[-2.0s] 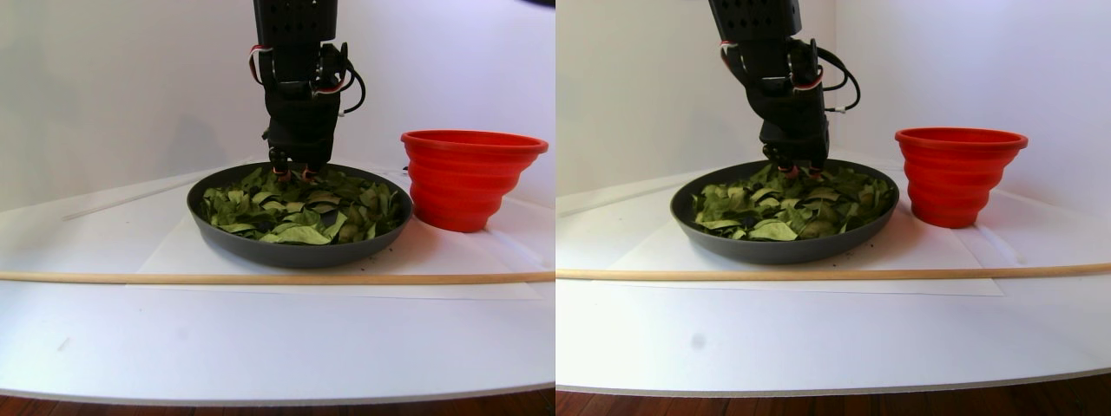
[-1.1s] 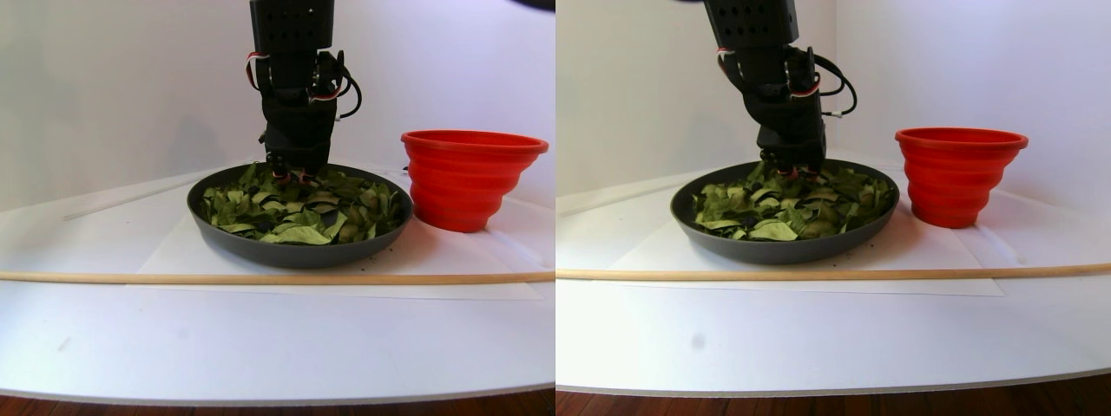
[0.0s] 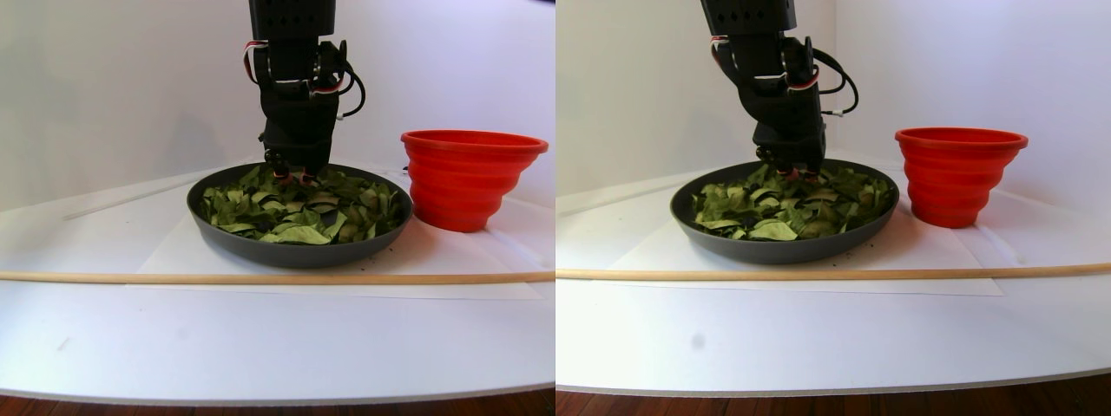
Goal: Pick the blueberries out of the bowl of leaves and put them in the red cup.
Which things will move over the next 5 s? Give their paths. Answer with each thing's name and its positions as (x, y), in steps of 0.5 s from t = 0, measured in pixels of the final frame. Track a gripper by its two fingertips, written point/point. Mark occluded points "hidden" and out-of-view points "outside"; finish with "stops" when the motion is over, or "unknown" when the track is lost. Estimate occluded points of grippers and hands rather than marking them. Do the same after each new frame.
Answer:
black gripper with pink fingertips: (281, 184)/(309, 182) (284, 171)/(311, 172) (285, 172)/(312, 173) (284, 181)/(312, 181) (284, 182)/(312, 182) (283, 183)/(311, 183) (283, 185)/(310, 184) (284, 183)/(309, 183) (286, 180)/(308, 180) (293, 175)/(313, 174) (304, 170)/(323, 166)

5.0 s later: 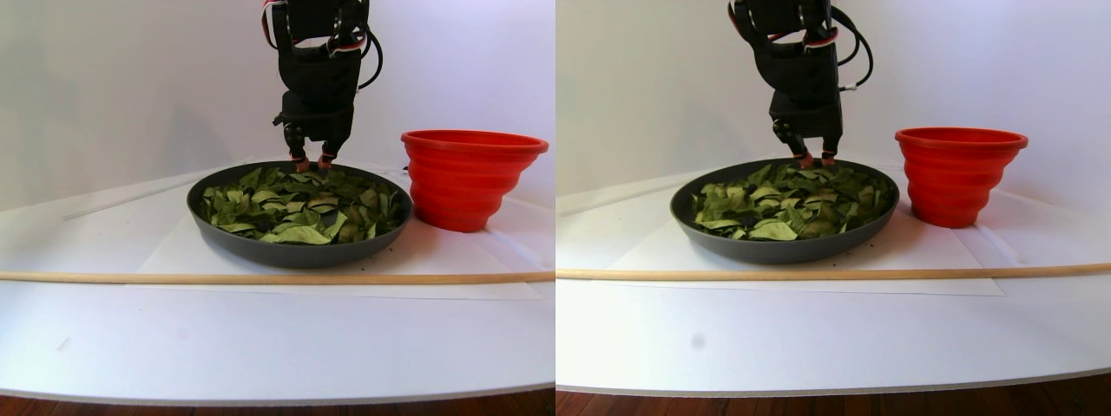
dark blueberry: (314, 166) (322, 155) (332, 142) (346, 126) (366, 113) (395, 106) (424, 98) hidden hidden hidden hidden
black gripper with pink fingertips: (304, 170)/(323, 166) (313, 159)/(331, 154) (321, 146)/(340, 140) (335, 130)/(354, 124) (355, 119)/(375, 111) (383, 112)/(405, 103) (411, 105)/(434, 95) (421, 106)/(450, 94) (421, 112)/(457, 98) (403, 114)/(442, 99) (362, 111)/(397, 100)

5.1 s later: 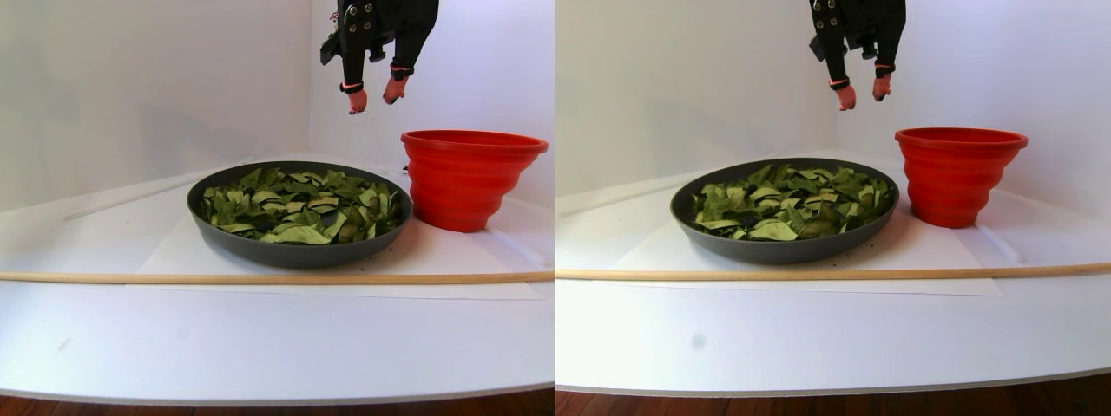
black gripper with pink fingertips: (356, 113)/(391, 102) (319, 121)/(352, 114) (297, 128)/(328, 123) (282, 136)/(317, 132) (268, 144)/(305, 140) (257, 153)/(296, 149) (254, 164)/(293, 159) (252, 175)/(290, 170) (246, 193)/(287, 188) (245, 210)/(285, 203) (246, 217)/(286, 210)

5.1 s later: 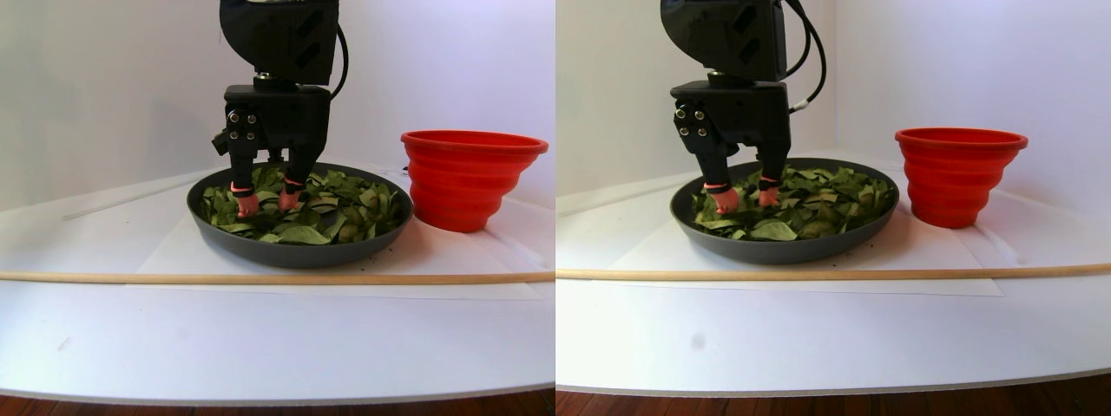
dark blueberry: (264, 222) (264, 222) (264, 222) (264, 222) (265, 225) (268, 224) (270, 217) (272, 205) (275, 190) (286, 177) (303, 162)
green leaf: hidden hidden hidden hidden hidden hidden hidden hidden (274, 196) (284, 186) (300, 172)
black gripper with pink fingertips: (247, 218)/(286, 211) (247, 223)/(286, 216) (248, 228)/(286, 221) (248, 232)/(285, 225) (250, 235)/(283, 227) (253, 233)/(283, 226) (256, 225)/(284, 219) (258, 214)/(285, 208) (261, 199)/(287, 192) (273, 185)/(298, 179) (290, 169)/(314, 164)

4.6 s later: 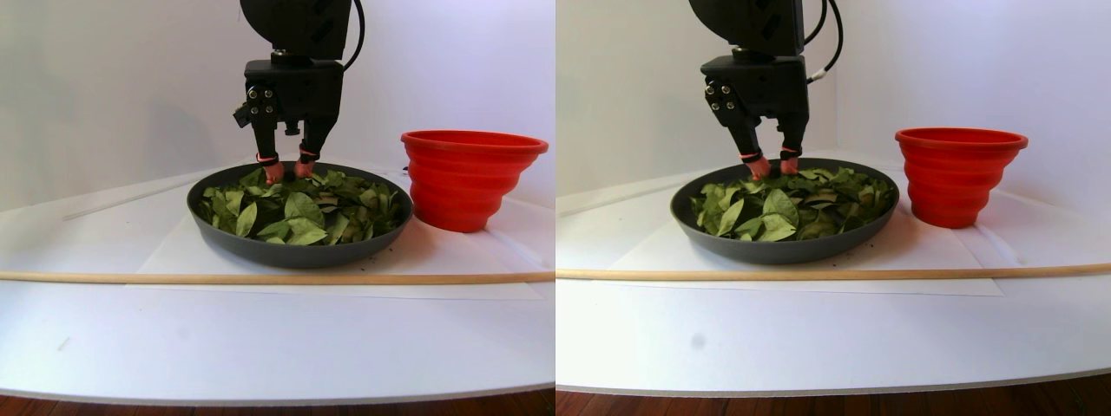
dark blueberry: (288, 175) (307, 159) (330, 145) (354, 130) (378, 116) (403, 102) (434, 92) hidden hidden hidden hidden
green leaf: (286, 184) (304, 169) (327, 155) (351, 141) (375, 127) (399, 113) (431, 102) (450, 114) hidden hidden hidden
black gripper with pink fingertips: (276, 182)/(300, 177) (293, 166)/(318, 161) (316, 152)/(341, 145) (340, 137)/(365, 130) (365, 123)/(389, 114) (389, 109)/(413, 99) (418, 99)/(444, 87) (431, 104)/(464, 88) (410, 112)/(446, 96) (390, 118)/(428, 103) (372, 121)/(407, 110)

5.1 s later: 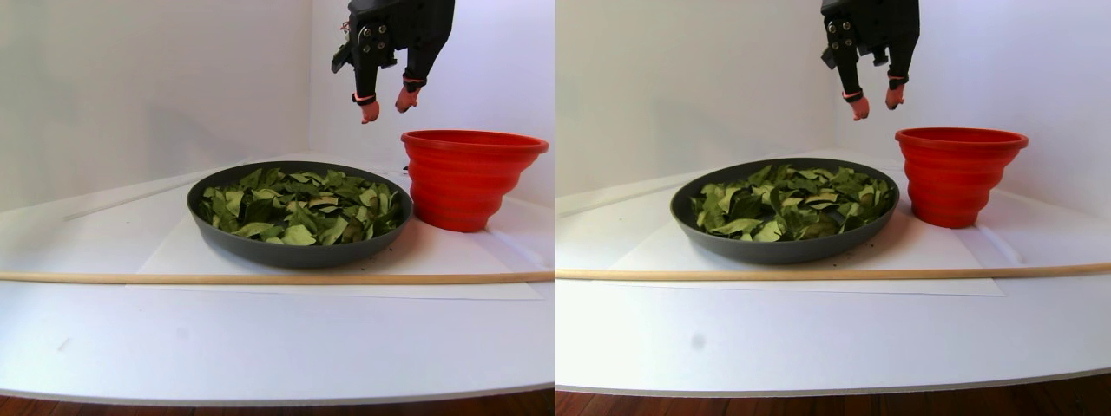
black gripper with pink fingertips: (368, 121)/(403, 111) (354, 136)/(389, 127) (340, 150)/(375, 143) (326, 165)/(361, 159) (327, 185)/(364, 179) (327, 203)/(365, 197) (326, 218)/(365, 212) (327, 223)/(367, 218) (329, 225)/(370, 220) stops

